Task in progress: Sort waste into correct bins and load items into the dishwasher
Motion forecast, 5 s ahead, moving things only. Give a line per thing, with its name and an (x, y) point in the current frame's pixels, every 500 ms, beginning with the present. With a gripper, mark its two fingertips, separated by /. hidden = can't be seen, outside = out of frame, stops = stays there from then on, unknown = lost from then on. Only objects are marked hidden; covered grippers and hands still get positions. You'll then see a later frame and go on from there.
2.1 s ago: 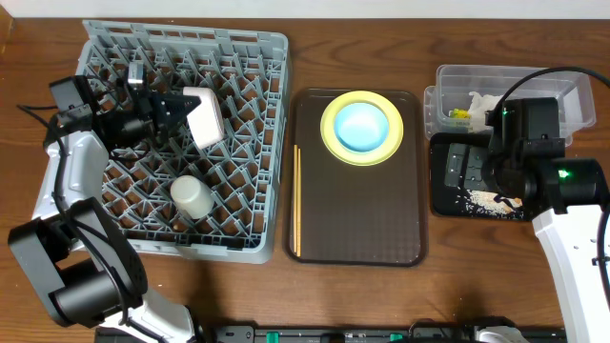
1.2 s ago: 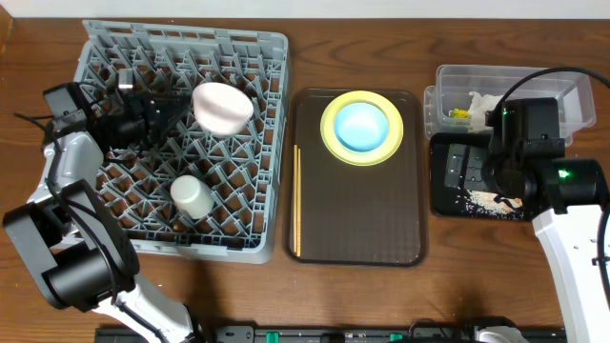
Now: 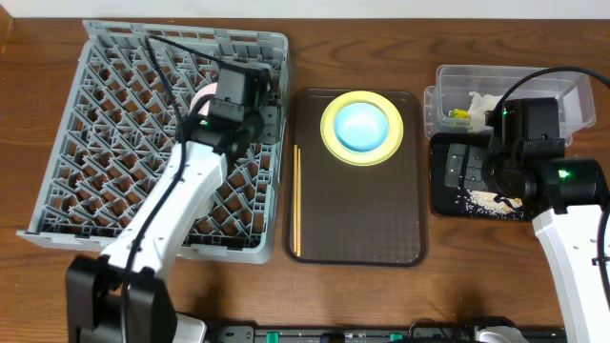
pale pink bowl: (221, 110) (219, 109) (220, 102) (221, 96) (214, 102) (209, 111) (205, 117) (213, 125) (208, 115) (202, 111) (200, 114)
robot's left gripper: (248, 112)/(273, 115) (237, 121)/(257, 124) (244, 119)/(245, 119) (241, 94)/(242, 94) (212, 92)/(213, 92) (194, 103)/(194, 102) (194, 103)/(194, 102) (196, 103)/(195, 102) (195, 95)/(194, 94) (185, 93)/(185, 93) (186, 100)/(186, 99)

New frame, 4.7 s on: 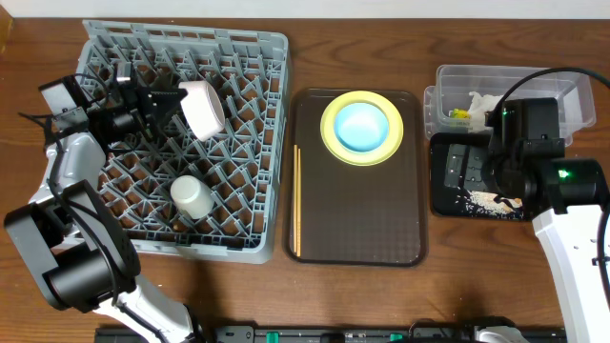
pale pink bowl: (202, 111) (199, 117) (198, 126) (194, 132) stops
light blue bowl: (361, 127) (361, 127) (361, 127) (361, 127) (361, 127) (361, 127) (361, 127) (355, 127) (336, 119) (277, 80) (246, 71)
robot's left gripper: (186, 93)/(185, 93) (180, 101)/(180, 101) (178, 135)/(182, 124) (163, 112)/(192, 101) (271, 98)/(312, 110) (355, 113)/(385, 140) (363, 137)/(377, 151) (362, 142)/(368, 148) (360, 141)/(361, 142) (289, 76)/(290, 77) (239, 57)/(240, 56)
robot's right gripper: (450, 165)/(503, 173) (450, 166)/(503, 174) (450, 166)/(503, 175) (454, 166)/(508, 174) (468, 166)/(522, 179) (468, 170)/(522, 184) stops

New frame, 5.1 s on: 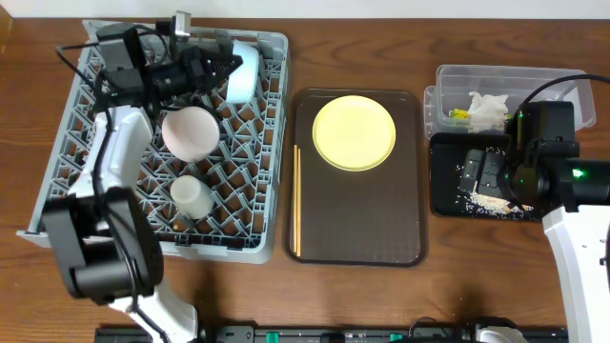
light blue bowl: (242, 71) (234, 83) (228, 94) (228, 103) (223, 108) stops
robot's left gripper: (240, 60)/(240, 60) (233, 72)/(233, 72) (212, 78)/(213, 68) (192, 77)/(195, 58) (192, 92)/(210, 71) (248, 158)/(293, 159) (279, 185)/(325, 190) (300, 203)/(342, 205) (301, 206)/(342, 205) (300, 205)/(340, 205) (297, 203)/(338, 202)

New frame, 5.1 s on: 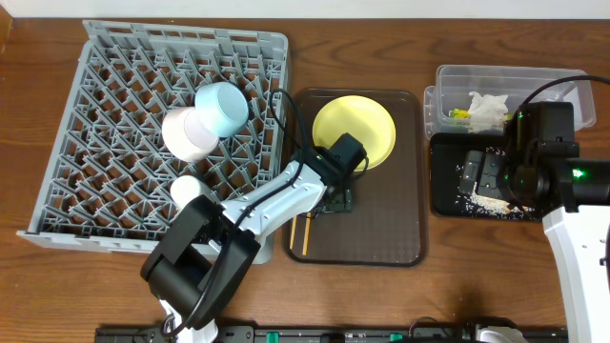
wooden chopstick: (310, 200) (310, 200) (312, 201) (322, 201) (322, 201) (313, 184) (274, 152) (258, 161) (266, 176) stops
robot's left gripper: (297, 203)/(338, 202) (306, 204)/(341, 205) (310, 207)/(337, 208) (313, 207)/(337, 208) (323, 209)/(324, 210) (318, 191)/(319, 191) (269, 154)/(270, 155) (245, 154)/(267, 156) (287, 163)/(312, 166) (295, 186)/(319, 187) (302, 193)/(311, 193)

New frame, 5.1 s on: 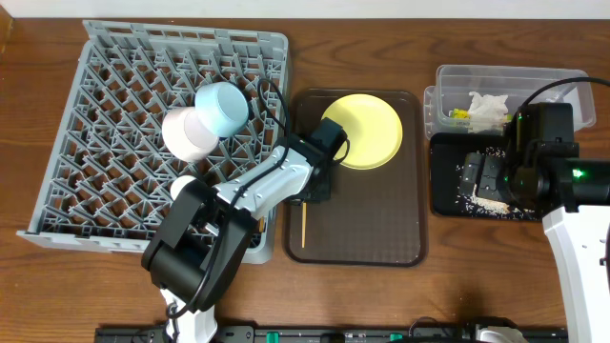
yellow plate: (360, 131) (360, 131) (360, 131) (360, 131) (360, 131) (360, 131) (360, 131) (360, 131) (337, 149) (340, 150) (307, 113)
wooden chopstick: (305, 193) (302, 193) (280, 160) (253, 149) (261, 161) (265, 172) stops
robot's left gripper: (302, 193)/(311, 193) (302, 194)/(304, 195) (280, 158)/(282, 159) (253, 149)/(255, 149) (258, 148)/(264, 149) (262, 135)/(283, 139) (337, 132)/(363, 150) (355, 158)/(376, 180) (357, 179)/(361, 183) (374, 172)/(375, 173) (334, 111)/(335, 111)

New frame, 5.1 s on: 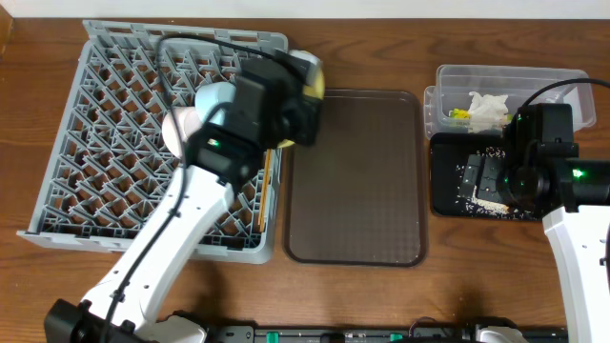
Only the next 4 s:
yellow plate: (295, 101) (283, 102) (273, 107) (269, 126) stops
robot's left gripper: (317, 100)/(318, 100) (283, 86)/(284, 85) (285, 87)/(286, 87) (268, 105)/(278, 102) (236, 113)/(268, 110) (192, 192)/(234, 187) (166, 207)/(217, 204) (156, 218)/(210, 217) (156, 218)/(210, 217)
robot's right gripper: (466, 180)/(520, 193) (466, 179)/(520, 192) (466, 179)/(520, 192) (466, 179)/(520, 192) (457, 139)/(509, 148) (443, 167)/(492, 174) (455, 197)/(508, 202) (454, 221)/(506, 226) (456, 221)/(510, 226)

